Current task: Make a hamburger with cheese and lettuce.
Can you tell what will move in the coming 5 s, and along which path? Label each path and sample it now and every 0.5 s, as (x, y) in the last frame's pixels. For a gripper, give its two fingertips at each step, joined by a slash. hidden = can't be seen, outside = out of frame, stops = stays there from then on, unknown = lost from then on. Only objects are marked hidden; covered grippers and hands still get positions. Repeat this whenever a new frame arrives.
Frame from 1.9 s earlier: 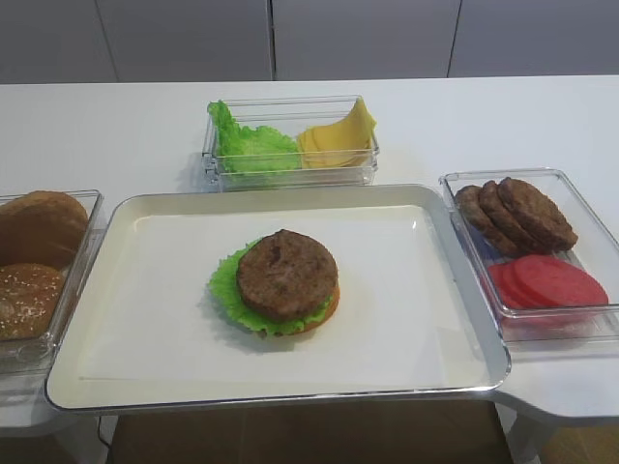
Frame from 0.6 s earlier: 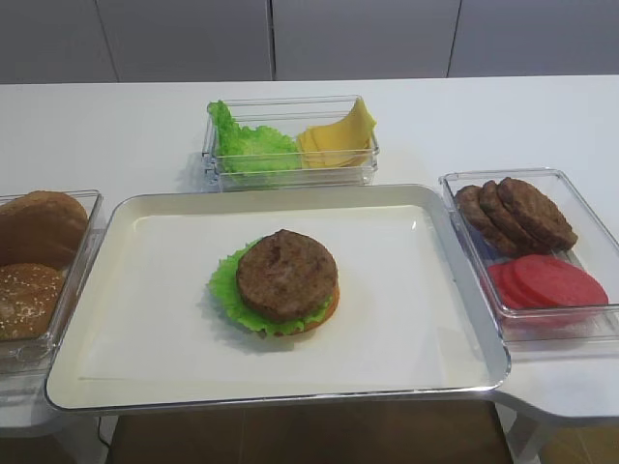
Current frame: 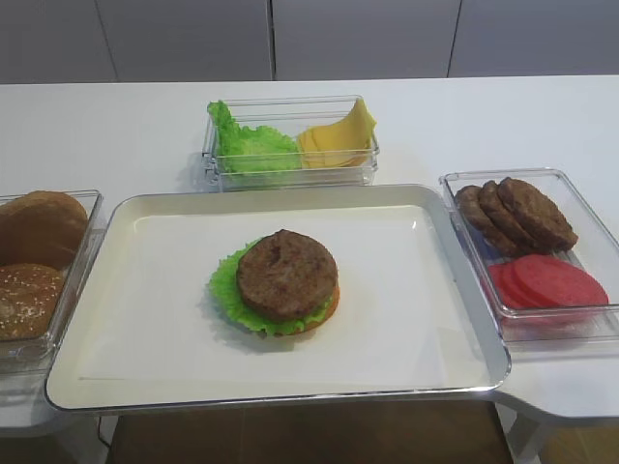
robot's right gripper: outside outside outside outside outside (535, 75)/(598, 86) (439, 32)/(486, 45) (380, 63)/(422, 73) (369, 91)/(408, 101) (358, 105)/(396, 115) (355, 100)/(393, 111)

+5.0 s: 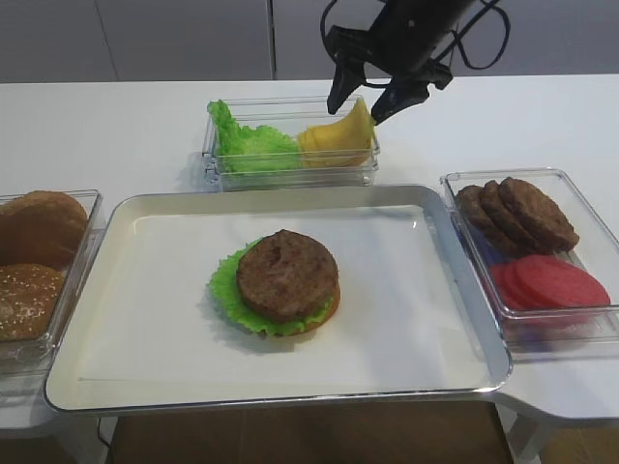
robot's right gripper: (355, 100)/(393, 111) (362, 100)/(399, 109) (361, 98)/(398, 106) (360, 100)/(398, 108) (363, 105)/(394, 112) (370, 107)/(388, 111) (375, 109)/(391, 112) (379, 111)/(392, 113) (384, 113)/(389, 114) stops

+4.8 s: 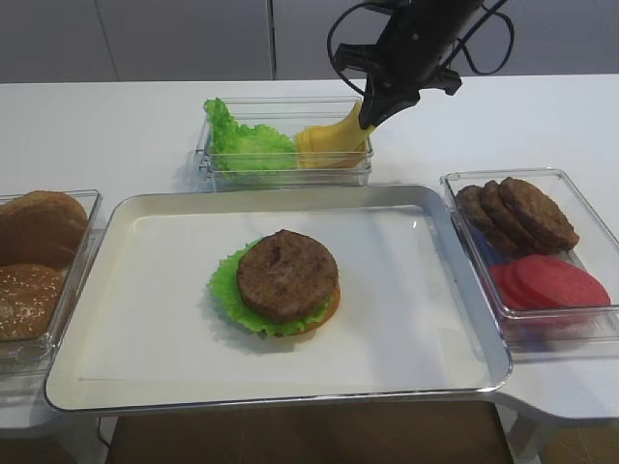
robot's right gripper: (386, 116)/(389, 116) (388, 111)/(391, 112) (390, 112)/(393, 112) (396, 112)/(402, 113) (387, 110)/(408, 114) (381, 104)/(403, 108) (381, 106)/(402, 110) (382, 107)/(399, 110) (390, 113)/(394, 113) stops

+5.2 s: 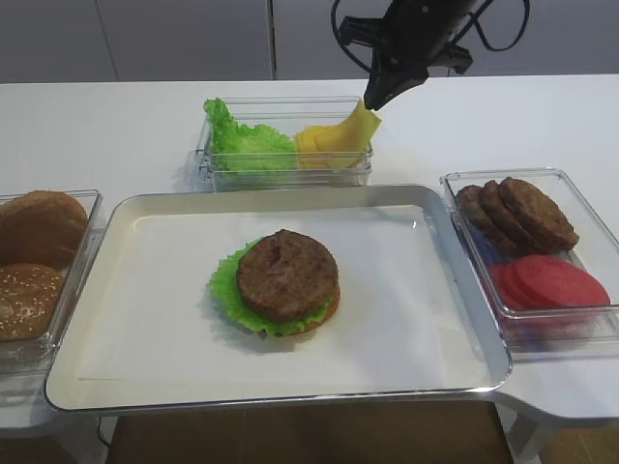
robot's right gripper: (390, 97)/(394, 98) (395, 93)/(398, 93) (386, 86)/(402, 89) (381, 100)/(401, 103) (379, 106)/(398, 109) (386, 110)/(393, 111) (387, 111)/(391, 112) (387, 112)/(390, 113) (392, 102)/(395, 102) (397, 96)/(400, 97) (397, 89)/(412, 92)

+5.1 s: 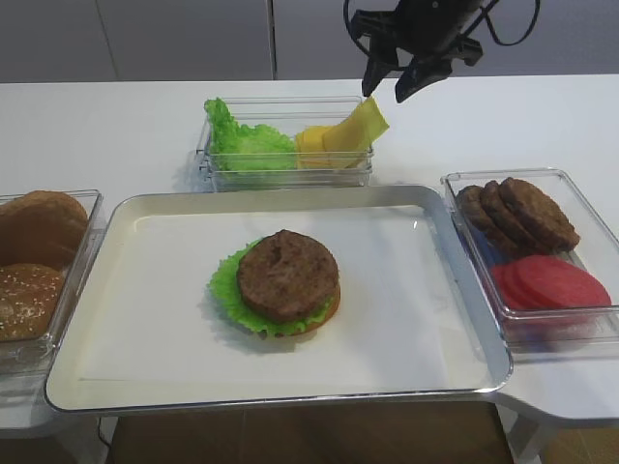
robot's right gripper: (390, 84)/(417, 89) (378, 88)/(413, 95) (378, 95)/(409, 102) (379, 99)/(409, 106) (383, 99)/(410, 105) (389, 101)/(404, 104) (389, 101)/(404, 104) (389, 101)/(403, 104) (386, 107)/(400, 110) (388, 107)/(394, 109) (387, 110)/(390, 110)

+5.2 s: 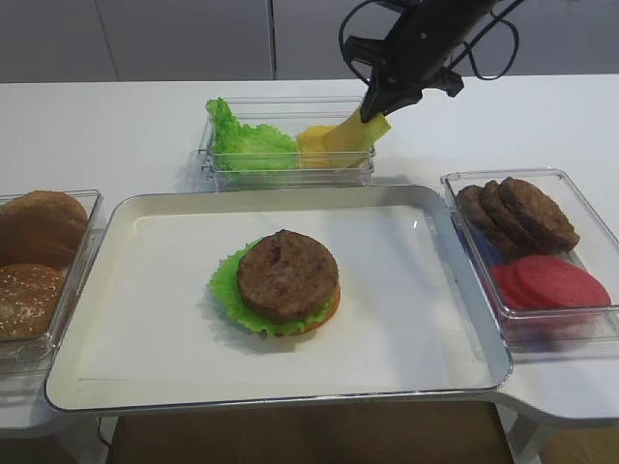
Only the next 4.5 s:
yellow cheese slice: (358, 133) (357, 133) (363, 124) (364, 113) (360, 104) (357, 95) (354, 82) (354, 54) (336, 33) (349, 41)
robot's right gripper: (386, 110)/(389, 111) (388, 108)/(391, 108) (393, 97)/(396, 98) (392, 88)/(395, 89) (386, 80)/(389, 81) (379, 75)/(382, 76) (380, 53)/(384, 54) (385, 13)/(389, 14) outside outside

